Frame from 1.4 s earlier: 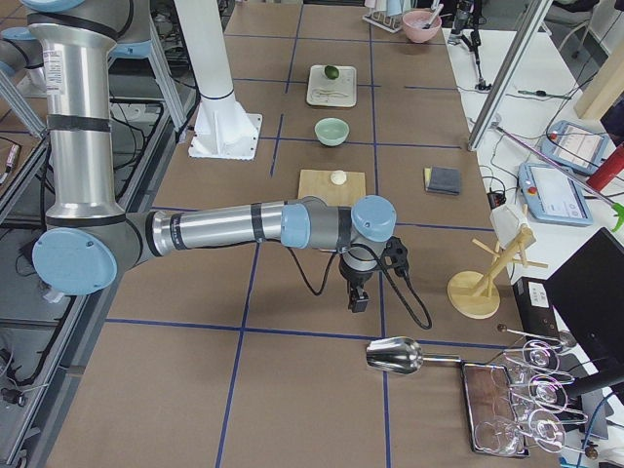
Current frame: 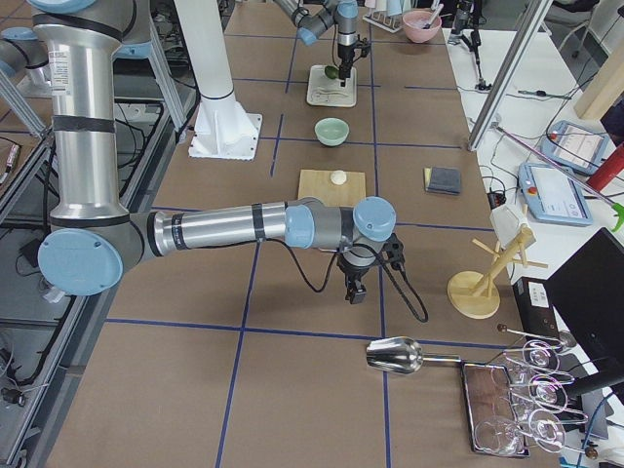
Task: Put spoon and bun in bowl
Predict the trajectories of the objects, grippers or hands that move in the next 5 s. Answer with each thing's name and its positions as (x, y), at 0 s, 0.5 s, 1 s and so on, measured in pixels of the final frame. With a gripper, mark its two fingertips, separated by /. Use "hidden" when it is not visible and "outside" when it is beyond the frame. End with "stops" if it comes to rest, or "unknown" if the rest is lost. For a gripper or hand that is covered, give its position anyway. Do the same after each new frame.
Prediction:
white spoon: (331, 94) (331, 94) (331, 94) (331, 93) (331, 92) (333, 101) (335, 115) (336, 119) (338, 126) (340, 133) (340, 133)
robot's left gripper: (346, 81)/(342, 89) (345, 85)/(340, 93) (342, 90)/(338, 98) (339, 93)/(337, 98) (337, 93)/(336, 95) (342, 99)/(341, 101) (342, 119)/(342, 120) (344, 122)/(343, 123) (349, 121)/(348, 124) (356, 105)/(352, 111) (358, 90)/(353, 95)
robot's right gripper: (340, 266)/(348, 297) (339, 266)/(347, 297) (338, 267)/(346, 298) (338, 267)/(346, 298) (337, 267)/(345, 298) (337, 265)/(345, 296) (337, 257)/(345, 288) (336, 253)/(344, 283) (337, 249)/(344, 278) (344, 227)/(350, 255) (341, 193)/(343, 215)

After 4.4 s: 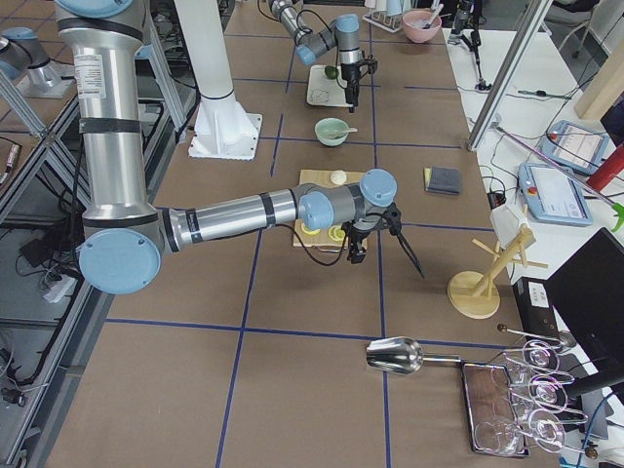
white round bun: (338, 177) (338, 177) (338, 177) (338, 177) (338, 177) (338, 177) (338, 177) (343, 171) (341, 160) (332, 146) (324, 132)
robot's left gripper: (355, 109)/(352, 114) (358, 91)/(353, 97) (358, 88)/(353, 93) (358, 88)/(353, 93) (358, 87)/(353, 93) (358, 87)/(353, 93) (358, 87)/(353, 92) (358, 86)/(353, 92) (357, 75)/(352, 79) (357, 58)/(351, 61) (357, 57)/(351, 59)
robot's right gripper: (343, 232)/(349, 259) (342, 199)/(344, 221) (338, 171)/(337, 191) (336, 167)/(335, 186) (334, 168)/(333, 187) (333, 170)/(332, 186) (333, 176)/(332, 185) (336, 174)/(335, 181) (340, 151)/(339, 158) (327, 118)/(324, 126) (322, 114)/(319, 125)

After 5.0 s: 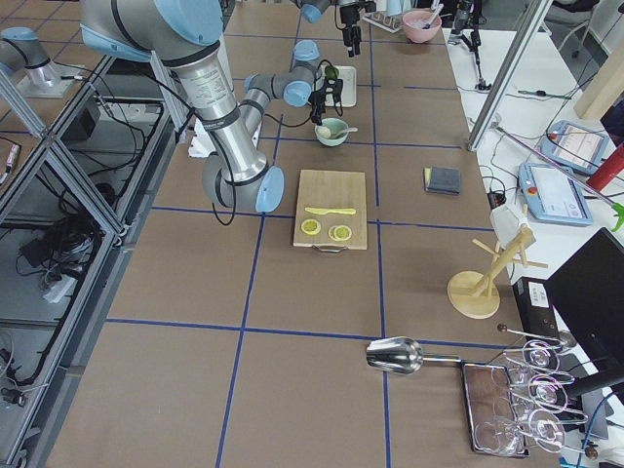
robot's left gripper: (357, 57)/(351, 59) (357, 56)/(351, 59) (366, 25)/(358, 32) outside/(359, 3) outside outside outside outside outside outside outside
robot's right gripper: (322, 114)/(319, 125) (330, 120)/(324, 137) (339, 170)/(337, 190) (343, 234)/(345, 261) (331, 281)/(335, 315) (327, 289)/(332, 322) (328, 289)/(333, 322) (331, 285)/(336, 318) (335, 284)/(340, 317) (336, 282)/(342, 315) (339, 275)/(345, 309)

